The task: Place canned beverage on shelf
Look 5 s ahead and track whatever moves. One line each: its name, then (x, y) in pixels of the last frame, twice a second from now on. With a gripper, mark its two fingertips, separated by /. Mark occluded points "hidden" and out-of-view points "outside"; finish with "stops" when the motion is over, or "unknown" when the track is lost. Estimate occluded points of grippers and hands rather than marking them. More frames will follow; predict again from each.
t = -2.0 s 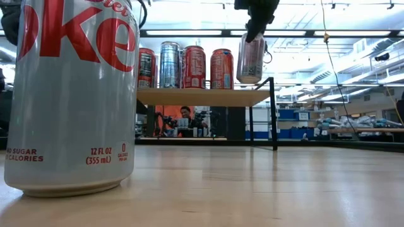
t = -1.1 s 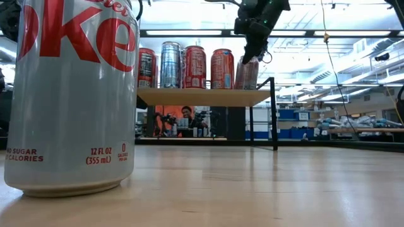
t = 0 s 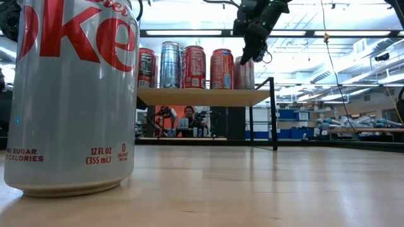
robot's left gripper: (147, 110)/(137, 105) (146, 110)/(137, 105) (146, 110)/(137, 105) (146, 111)/(137, 105) (147, 109)/(137, 103) (137, 87)/(115, 75) (101, 78)/(63, 58) (46, 62)/outside (55, 60)/outside (94, 42)/(49, 17) (99, 9)/outside
robot's right gripper: (240, 63)/(240, 69) (241, 63)/(240, 67) (240, 61)/(239, 66) (241, 58)/(240, 62) (242, 41)/(242, 44) (233, 20)/(236, 29) outside/(226, 12) outside/(216, 8) (199, 16)/(210, 46) (199, 46)/(210, 57) (185, 52)/(201, 64)

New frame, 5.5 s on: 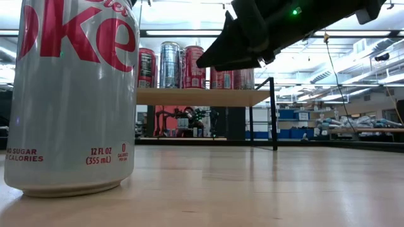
silver Diet Coke can: (74, 90) (74, 90) (86, 93) (132, 104) (135, 105) (138, 106) stops
robot's left gripper: (138, 16)/outside (143, 5)/outside (158, 56)/(108, 23) (175, 78)/(158, 75) (191, 81)/(177, 76) (193, 43)/(173, 33) (140, 51)/(108, 36) (117, 101)/(92, 101) (128, 100)/(123, 106) (124, 103)/(114, 104) (115, 104)/(104, 106)
robot's right gripper: (198, 65)/(216, 70) (204, 76)/(219, 78) (209, 84)/(218, 77) (219, 104)/(222, 91) (234, 93)/(235, 84) (233, 84)/(231, 85) (222, 52)/(218, 64) (190, 63)/(192, 74) (168, 95)/(173, 105) (167, 108)/(175, 113) (175, 124)/(181, 127)

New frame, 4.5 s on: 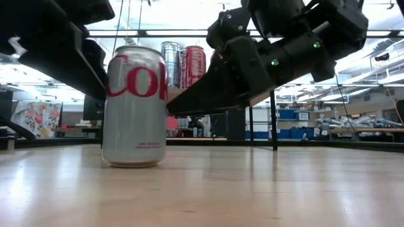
silver Diet Coke can: (135, 107) (137, 108) (149, 108) stops
robot's left gripper: (124, 103)/(114, 104) (115, 104)/(104, 106) (129, 101)/(125, 100) (118, 97)/(105, 88) (123, 102)/(117, 99) (127, 123)/(121, 129) (131, 124)/(119, 123) (110, 131)/(89, 128) (136, 122)/(127, 122) (122, 129)/(102, 126) (111, 134)/(90, 134)
robot's right gripper: (167, 108)/(175, 113) (175, 124)/(181, 127) (168, 97)/(173, 108) (175, 126)/(183, 124) (179, 106)/(180, 111) (171, 84)/(175, 97) (178, 116)/(185, 116) (179, 123)/(186, 123) (171, 93)/(179, 102) (174, 106)/(186, 107) (188, 121)/(194, 116)

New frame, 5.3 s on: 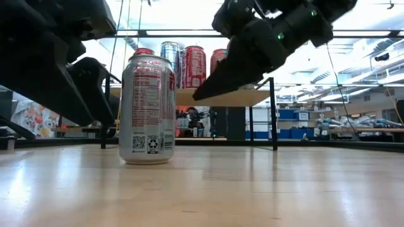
silver Diet Coke can: (148, 110) (148, 110) (148, 110) (148, 110) (148, 110) (168, 101) (214, 71) (242, 51) (249, 64) (250, 72) (249, 72)
robot's left gripper: (116, 128)/(95, 131) (106, 134)/(84, 141) (125, 123)/(117, 125) (135, 121)/(129, 124) (132, 123)/(129, 124) (124, 118)/(119, 118) (121, 120)/(115, 119) (129, 120)/(124, 117) (130, 117)/(124, 114) (134, 101)/(125, 93) (141, 82)/(129, 66)
robot's right gripper: (195, 93)/(193, 98) (186, 58)/(179, 68) (162, 27)/(156, 46) (142, 59)/(141, 70) (139, 73)/(140, 85) (153, 80)/(154, 88) (201, 46)/(199, 56) (242, 25)/(243, 33) (243, 49)/(245, 55) (240, 58)/(242, 65) (244, 53)/(247, 60)

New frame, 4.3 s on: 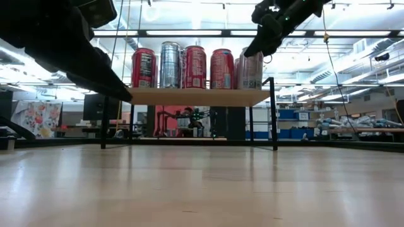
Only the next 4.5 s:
robot's left gripper: (133, 104)/(125, 96) (137, 94)/(126, 83) (145, 47)/(134, 23) (130, 11)/outside (121, 24)/(111, 9) (112, 25)/(97, 10) (111, 23)/(97, 5) stops
robot's right gripper: (244, 55)/(246, 60) (242, 60)/(244, 67) (252, 35)/(255, 43) (282, 16)/(283, 29) (298, 36)/(301, 52) (306, 38)/(307, 59) stops

